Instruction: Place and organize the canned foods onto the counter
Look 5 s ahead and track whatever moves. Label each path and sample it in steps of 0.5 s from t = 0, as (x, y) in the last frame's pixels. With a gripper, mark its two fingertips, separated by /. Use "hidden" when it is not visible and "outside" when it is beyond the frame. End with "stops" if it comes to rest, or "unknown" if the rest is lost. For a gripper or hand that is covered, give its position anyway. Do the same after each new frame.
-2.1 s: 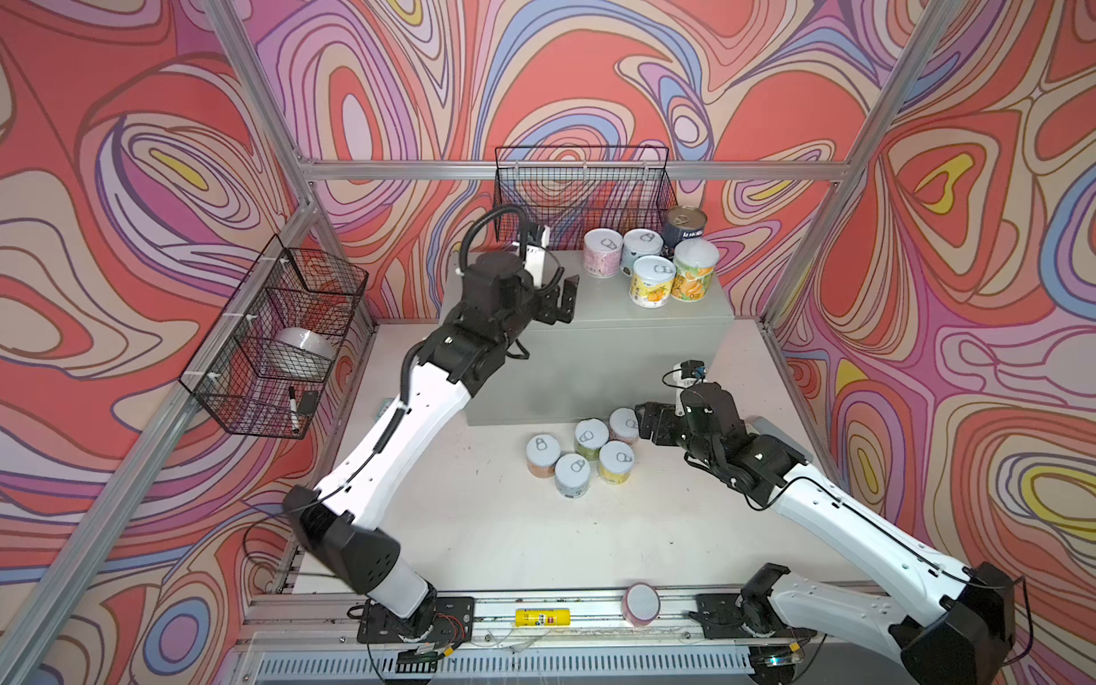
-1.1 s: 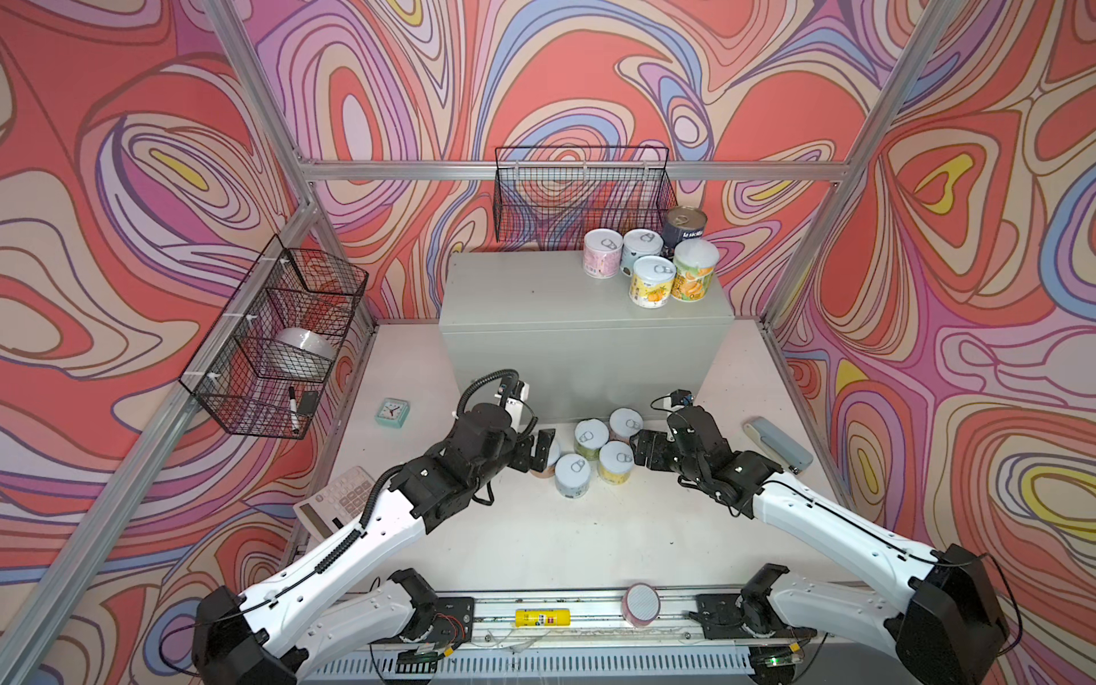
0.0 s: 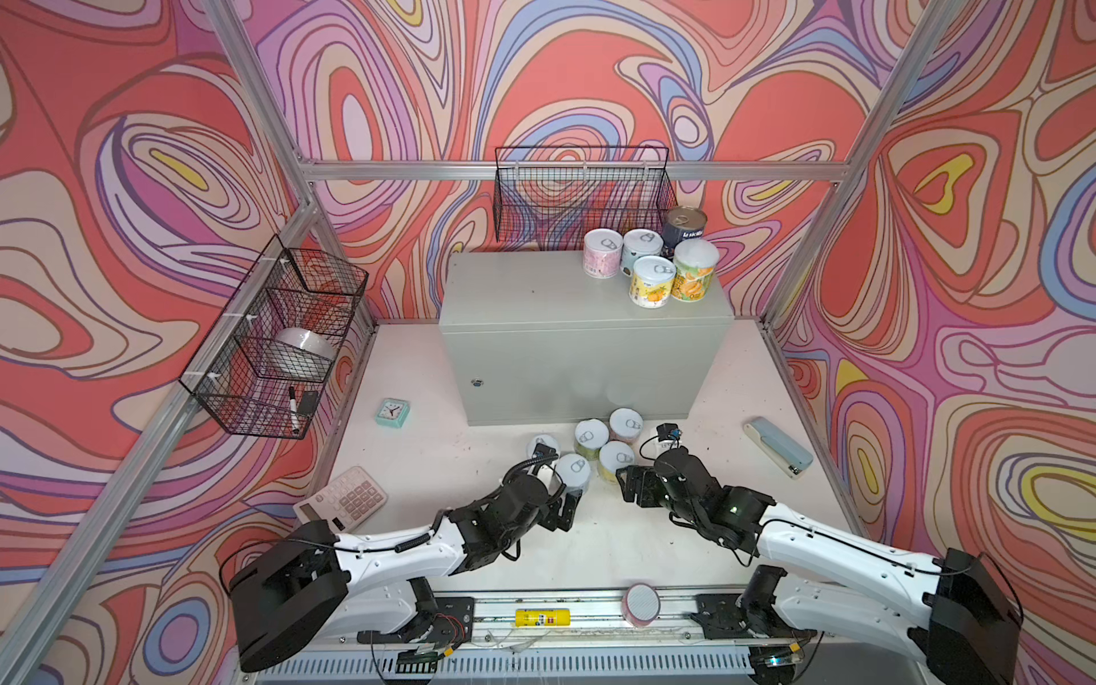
light blue can: (572, 474) (573, 475) (575, 476) (575, 475) (575, 474) (573, 474) (571, 432) (572, 353) (595, 298) (599, 285) (595, 284)
robot's left gripper: (542, 474)/(580, 493) (544, 474)/(583, 491) (553, 474)/(589, 490) (560, 469)/(595, 478) (562, 465)/(592, 472) (551, 475)/(582, 484) (557, 437)/(592, 453) (545, 345)/(585, 364) (573, 299)/(611, 317) (576, 288)/(612, 302) (580, 288)/(615, 300)
robot's right gripper: (617, 473)/(651, 473) (613, 480)/(649, 476) (617, 483)/(653, 481) (621, 483)/(657, 481) (622, 483)/(658, 481) (621, 485)/(658, 483) (626, 480)/(663, 482) (626, 478)/(663, 480) (633, 458)/(671, 463) (637, 443)/(675, 448) (640, 437)/(678, 442)

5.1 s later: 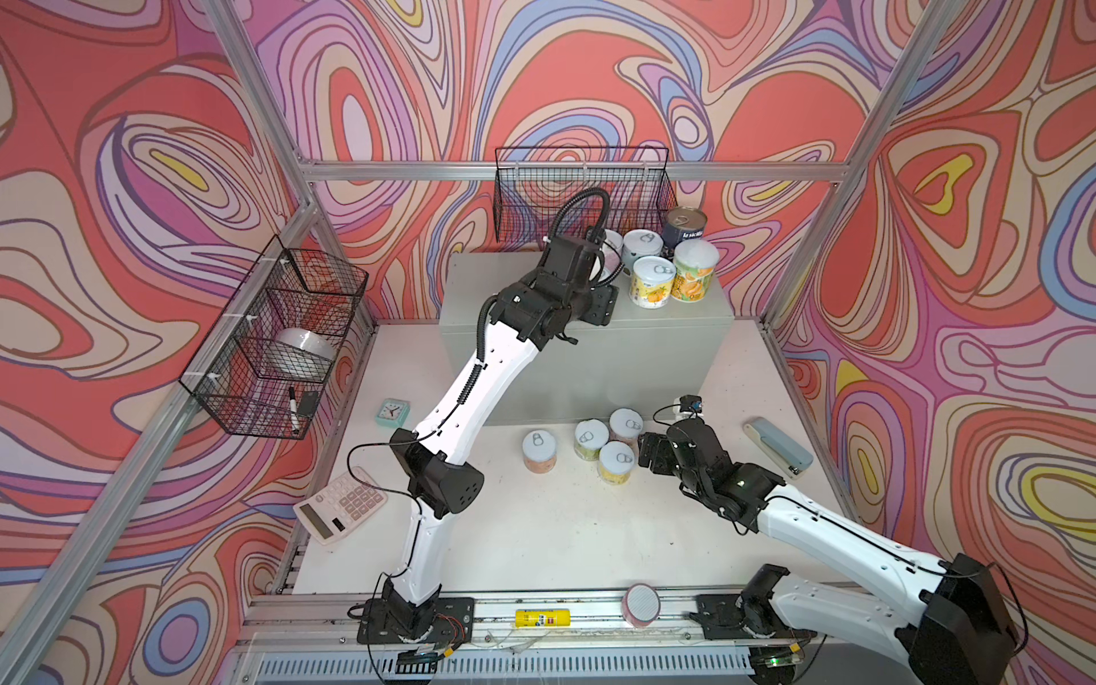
robot's left gripper: (578, 285)/(612, 296) (576, 280)/(610, 290) (575, 267)/(621, 280) (559, 248)/(609, 261) (513, 265)/(564, 277) (525, 282)/(571, 292) (535, 283)/(578, 292) (544, 286)/(587, 295) (552, 285)/(593, 297) (555, 292)/(593, 305) (533, 341)/(584, 367)
robot's right gripper: (640, 438)/(678, 442) (637, 434)/(675, 439) (635, 431)/(673, 436) stops

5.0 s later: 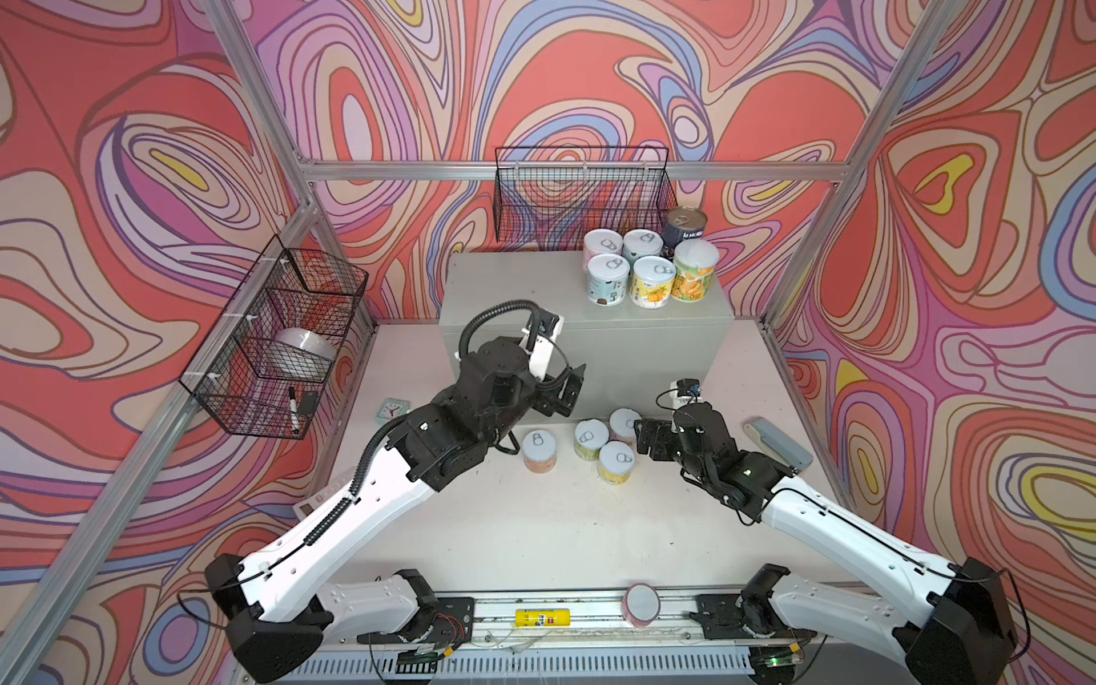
orange can: (539, 450) (539, 450) (539, 450) (539, 450) (539, 450) (539, 450) (539, 450) (539, 450) (541, 449) (539, 419) (519, 354)
robot's left gripper: (533, 341)/(584, 367) (529, 400)/(573, 424) (501, 442)/(546, 457) (501, 463)/(543, 476) (518, 457)/(558, 468) (522, 452)/(561, 461) (522, 443)/(560, 448) (529, 438)/(555, 442) (527, 444)/(555, 452) (530, 411)/(563, 424) (498, 341)/(537, 354)
robot's right gripper: (635, 423)/(673, 425) (623, 428)/(659, 428) (623, 447)/(657, 451) (619, 454)/(653, 457) (613, 459)/(645, 460) (615, 459)/(648, 460) (613, 462)/(646, 462) (609, 460)/(642, 461) (609, 461)/(641, 462) (606, 455)/(638, 457) (606, 442)/(639, 443)

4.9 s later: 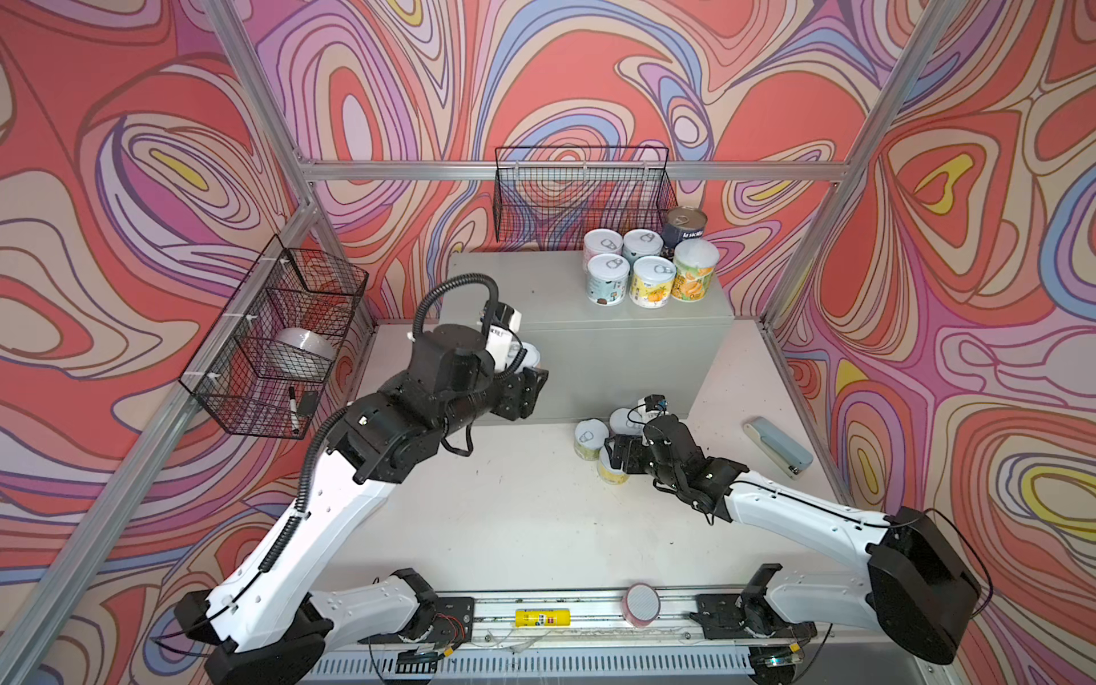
orange can: (521, 366) (514, 305) (529, 288) (540, 283) (550, 278) (555, 276) (555, 276) (555, 276) (556, 274) (562, 270) (567, 265)
robot's left gripper: (508, 362)/(545, 375) (500, 303)/(537, 313) (516, 293)/(552, 302) (529, 289)/(563, 298) (543, 273)/(576, 281) (542, 266)/(581, 278) (536, 261)/(581, 277) (522, 263)/(539, 269) (529, 284)/(552, 293) (545, 289)/(563, 296) (552, 281)/(569, 287)
robot's right gripper: (605, 442)/(638, 443) (609, 437)/(642, 439) (617, 427)/(652, 429) (620, 425)/(655, 427) (617, 423)/(652, 425) stops

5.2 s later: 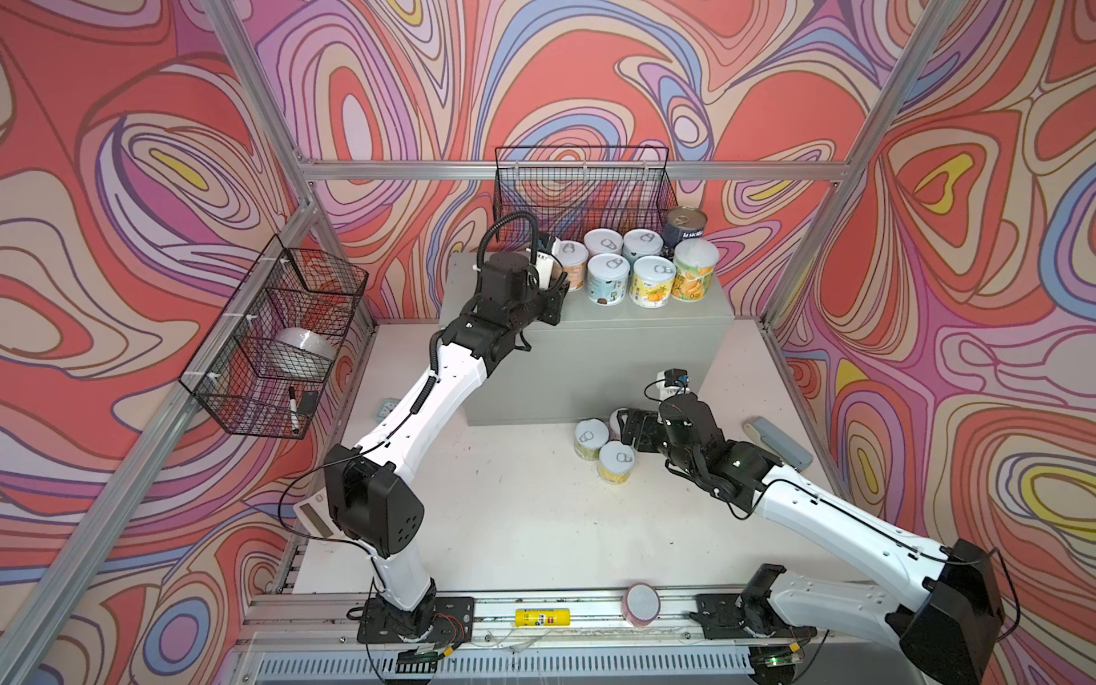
robot's left gripper: (553, 279)/(569, 285) (549, 276)/(566, 282) (543, 271)/(561, 276) (539, 267)/(560, 273) (510, 269)/(557, 278) (510, 303)/(561, 320) (523, 370)/(571, 389) (533, 419)/(578, 443) (533, 452)/(575, 481) (527, 458)/(569, 485) (523, 475)/(564, 500)
robot's right gripper: (618, 414)/(655, 418) (619, 414)/(656, 418) (619, 415)/(655, 418) (618, 413)/(654, 416) (621, 412)/(657, 415) (626, 420)/(663, 421) (619, 440)/(655, 439) (603, 466)/(641, 460) (604, 477)/(644, 470) (605, 482)/(645, 474) (603, 487)/(642, 478)

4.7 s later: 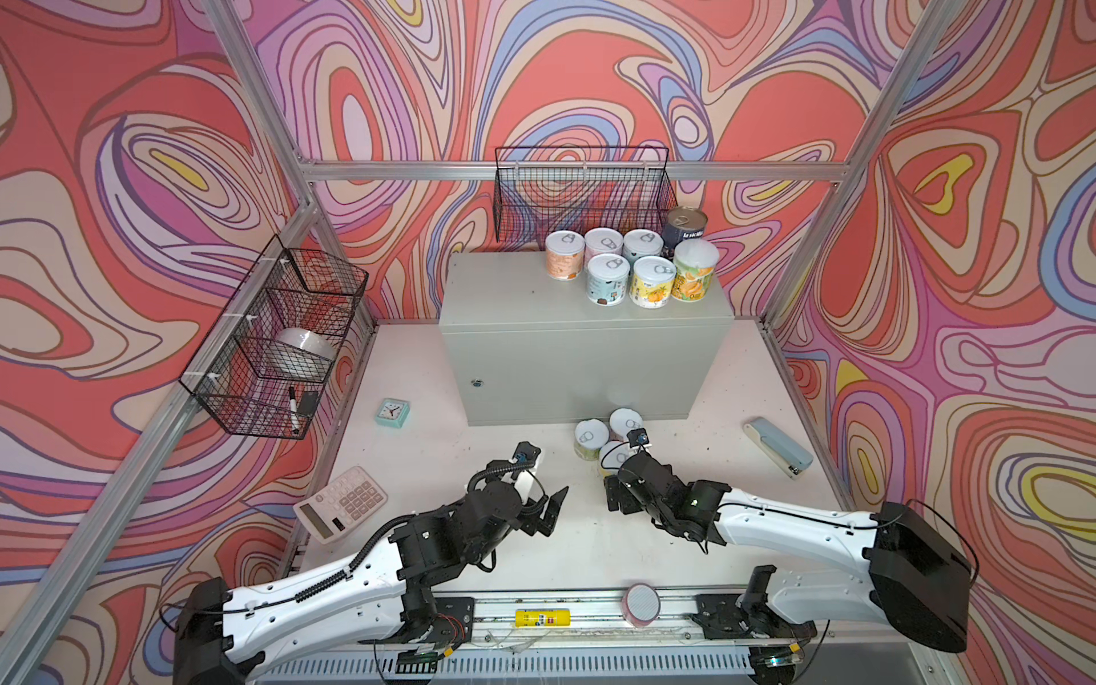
yellow can: (615, 461) (614, 462) hidden hidden hidden (567, 479) stops
robot's left gripper: (524, 462)/(566, 489) (521, 477)/(561, 502) (521, 475)/(562, 499) (510, 477)/(552, 500) (507, 482)/(548, 505) (512, 481)/(552, 505) (518, 478)/(558, 503) (526, 484)/(565, 508) (539, 484)/(576, 507) (555, 466)/(593, 486) (553, 460)/(588, 476)
robot's right gripper: (605, 482)/(645, 474) (597, 483)/(635, 473) (589, 467)/(624, 458) (563, 477)/(594, 467) (545, 476)/(578, 465) (552, 445)/(589, 435) (604, 470)/(642, 466) (602, 475)/(640, 472) (608, 474)/(647, 471) stops

